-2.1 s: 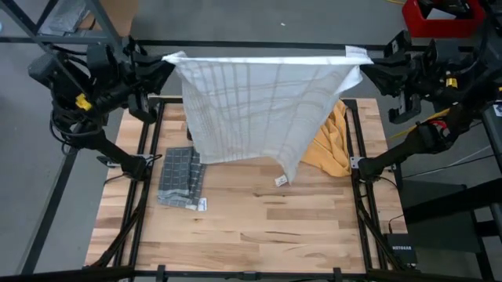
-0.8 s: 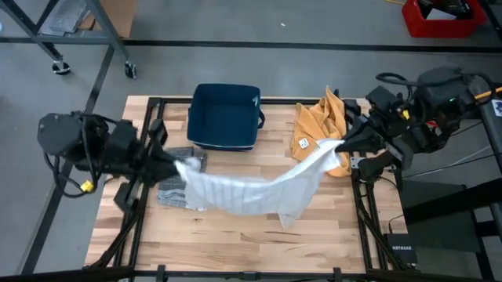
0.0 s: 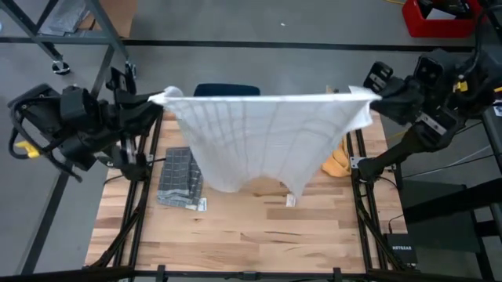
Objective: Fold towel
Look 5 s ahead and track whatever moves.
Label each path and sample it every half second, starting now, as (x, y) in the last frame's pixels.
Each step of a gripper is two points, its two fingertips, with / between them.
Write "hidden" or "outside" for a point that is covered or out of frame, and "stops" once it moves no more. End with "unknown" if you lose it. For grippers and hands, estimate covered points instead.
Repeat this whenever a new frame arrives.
white checked towel: (263, 137) (263, 153) (267, 190) (265, 208) (262, 207) (257, 195) (253, 193) (255, 185) (257, 175) (257, 175) (252, 193)
robot's left gripper: (161, 94)/(161, 94) (157, 136)/(157, 136) (143, 167)/(143, 167) (157, 173)/(157, 173) (191, 151)/(191, 151) (204, 130)/(204, 130) (207, 139)/(207, 139) (195, 107)/(195, 107) (197, 102)/(197, 102) (198, 103)/(198, 103) (201, 130)/(201, 130)
robot's right gripper: (372, 102)/(371, 102) (378, 115)/(377, 115) (386, 164)/(385, 164) (369, 173)/(368, 173) (336, 164)/(336, 164) (334, 141)/(333, 141) (324, 156)/(324, 155) (339, 129)/(339, 128) (343, 130)/(343, 130) (343, 131)/(343, 130) (325, 163)/(325, 163)

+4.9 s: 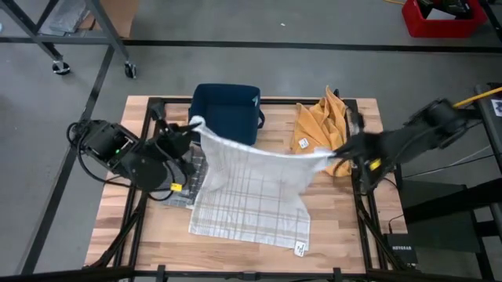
white checked towel: (252, 190) (252, 205) (253, 210) (252, 213) (249, 222) (248, 228) (247, 231) (247, 232) (248, 229) (249, 223) (249, 222)
robot's left gripper: (202, 124)/(202, 124) (200, 164)/(200, 164) (197, 205)/(197, 205) (191, 223)/(191, 223) (178, 256)/(178, 256) (168, 280)/(168, 280) outside outside (185, 261)/(185, 261) (198, 242)/(198, 242) (193, 226)/(193, 226)
robot's right gripper: (328, 156)/(328, 156) (330, 185)/(330, 185) (329, 204)/(329, 204) (331, 229)/(330, 229) (321, 267)/(321, 267) outside outside outside (316, 271)/(316, 271) (324, 252)/(324, 252) (317, 245)/(317, 244)

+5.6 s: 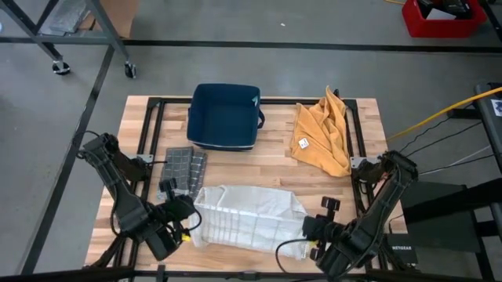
robot's left gripper: (190, 204)/(190, 204) (191, 200)/(191, 200) (198, 189)/(198, 189) (199, 188)/(199, 188) (195, 184)/(195, 185) (188, 175)/(190, 182) (184, 165)/(189, 174) (173, 213)/(178, 223) (184, 239)/(191, 246) (197, 239)/(204, 246) (201, 238)/(205, 242)
robot's right gripper: (316, 227)/(316, 226) (314, 220)/(314, 220) (315, 217)/(315, 217) (316, 210)/(316, 210) (314, 203)/(314, 202) (322, 201)/(323, 198) (321, 205)/(322, 201) (311, 239)/(312, 235) (301, 243)/(303, 240) (297, 246)/(300, 243) (295, 242)/(297, 240)

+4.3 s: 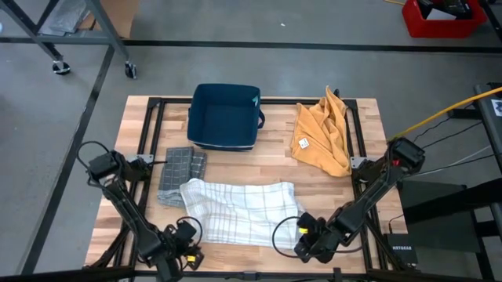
robot's left gripper: (194, 242)/(200, 249) (199, 237)/(205, 243) (202, 240)/(202, 240) (187, 240)/(188, 240) (175, 240)/(176, 241) (173, 248)/(177, 253) (205, 241)/(207, 244) (216, 224)/(217, 226) (217, 222)/(218, 223) (220, 218)/(220, 220) (223, 218)/(224, 220)
robot's right gripper: (298, 245)/(300, 243) (296, 242)/(298, 239) (296, 243)/(298, 240) (298, 242)/(299, 241) (299, 241)/(299, 240) (295, 247)/(300, 241) (293, 254)/(298, 249) (291, 258)/(296, 254) stops

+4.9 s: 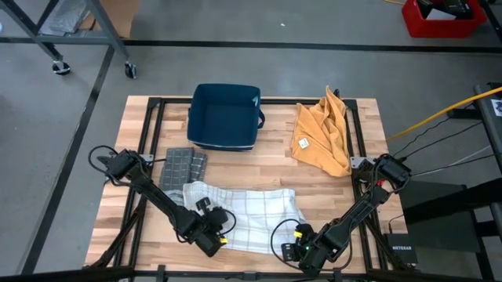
white checked towel: (244, 220) (244, 220) (245, 220) (247, 220) (248, 220) (249, 221) (249, 222) (254, 225) stops
robot's left gripper: (223, 218)/(224, 220) (223, 218)/(223, 220) (221, 219)/(221, 219) (223, 223)/(223, 223) (222, 223)/(223, 224) (225, 225)/(226, 229) (225, 225)/(227, 231) (234, 230)/(236, 237) (247, 221)/(250, 229) (254, 201)/(257, 208) (254, 202)/(257, 208)
robot's right gripper: (291, 255)/(297, 255) (297, 257)/(298, 257) (306, 260)/(307, 260) (320, 246)/(321, 246) (326, 244)/(327, 243) (327, 244)/(329, 243) (330, 244)/(334, 241) (331, 241)/(338, 235) (325, 222)/(329, 217) (315, 199)/(317, 193) (305, 197)/(306, 191)

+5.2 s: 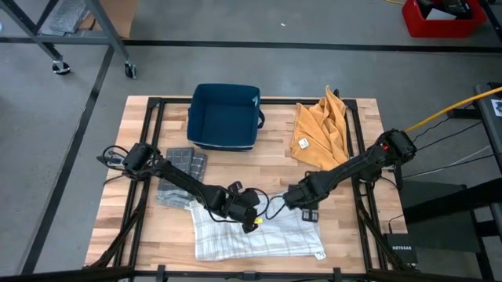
robot's right gripper: (309, 204)/(310, 198) (317, 219)/(318, 213) (314, 218)/(316, 212) (314, 216)/(315, 210) (313, 217)/(315, 211) (309, 213)/(311, 207) (316, 203)/(319, 197) (323, 211)/(326, 205) (312, 217)/(315, 211) (321, 212)/(323, 207) (312, 207)/(315, 201)

